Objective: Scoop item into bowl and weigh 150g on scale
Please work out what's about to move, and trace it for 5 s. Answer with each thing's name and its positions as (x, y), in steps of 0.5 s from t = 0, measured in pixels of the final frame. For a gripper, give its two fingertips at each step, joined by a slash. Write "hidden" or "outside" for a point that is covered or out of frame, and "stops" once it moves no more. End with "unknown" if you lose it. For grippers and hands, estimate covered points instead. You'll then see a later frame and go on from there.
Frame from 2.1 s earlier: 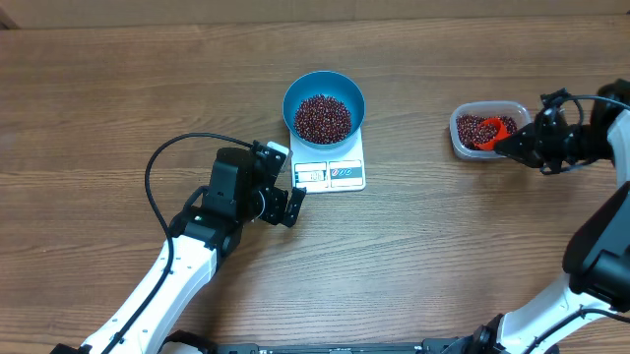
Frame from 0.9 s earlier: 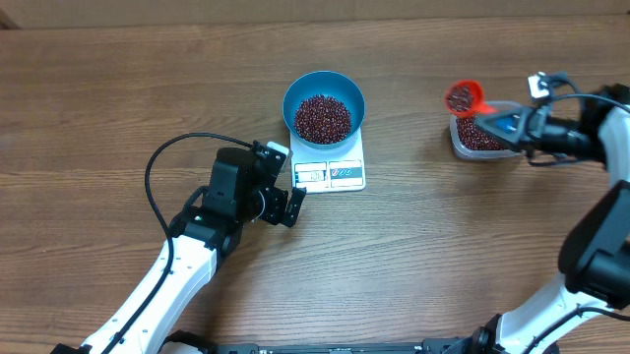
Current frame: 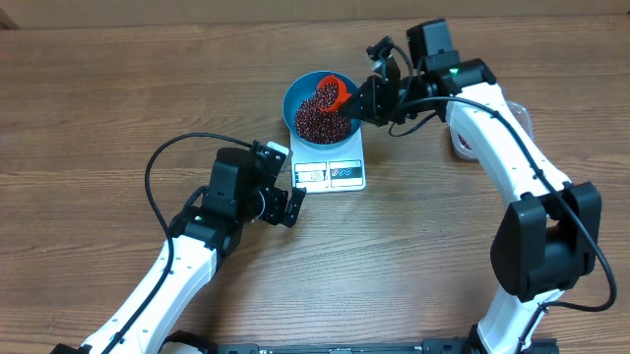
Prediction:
orange measuring scoop: (336, 94) (341, 95) (343, 95) (344, 96) (345, 97) (345, 98) (347, 98) (347, 99) (354, 93) stops
robot's right gripper: (341, 112)/(341, 112) (345, 113)/(345, 113) (349, 113)/(349, 113) (350, 113)/(350, 113) (350, 114)/(350, 114) (350, 112)/(350, 112) (356, 111)/(356, 111) (355, 111)/(355, 111) (357, 107)/(357, 107) (361, 103)/(361, 103) (361, 103)/(361, 103)

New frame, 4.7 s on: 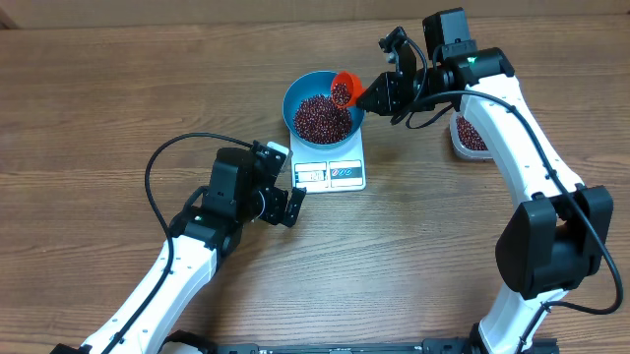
orange measuring scoop: (350, 90) (350, 91) (350, 92) (350, 92) (350, 92) (349, 91) (348, 90) (344, 93) (340, 94) stops
robot's right gripper: (361, 103)/(361, 103) (361, 103)/(361, 103) (361, 104)/(361, 104) (361, 105)/(361, 105) (361, 103)/(361, 103) (358, 104)/(358, 104) (358, 102)/(358, 102) (352, 106)/(352, 106) stops

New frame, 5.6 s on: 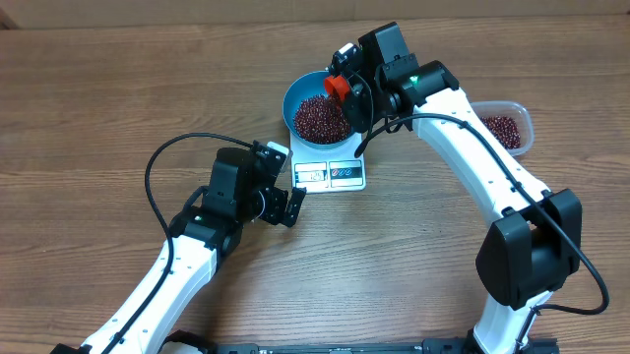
orange measuring scoop: (339, 89) (339, 89) (339, 89) (339, 88) (359, 83) (407, 69) (455, 55) (503, 82) (500, 123) (489, 128) (487, 127)
robot's right gripper: (351, 106)/(351, 106) (351, 106)/(351, 106) (351, 105)/(351, 105) (353, 104)/(353, 104) (353, 99)/(353, 99) (357, 88)/(357, 88) (394, 75)/(394, 75) (519, 111)/(519, 111) (504, 136)/(504, 136) (490, 136)/(490, 136) (476, 139)/(476, 139)

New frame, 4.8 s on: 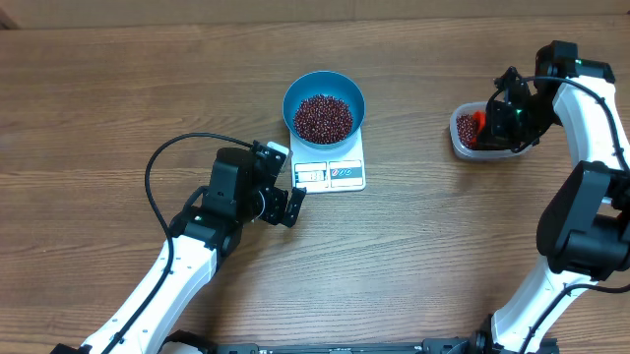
orange measuring scoop: (482, 126) (495, 130) (493, 116) (431, 101) (386, 97) (348, 94) (346, 94) (344, 94) (342, 94) stops
robot's right gripper: (478, 140)/(478, 140) (498, 140)/(498, 140) (505, 131)/(505, 131) (443, 117)/(443, 117) (365, 113)/(365, 113) (357, 107)/(357, 107) (348, 109)/(348, 109) (353, 108)/(353, 108) (353, 106)/(353, 106) (350, 107)/(350, 107) (349, 108)/(349, 108)

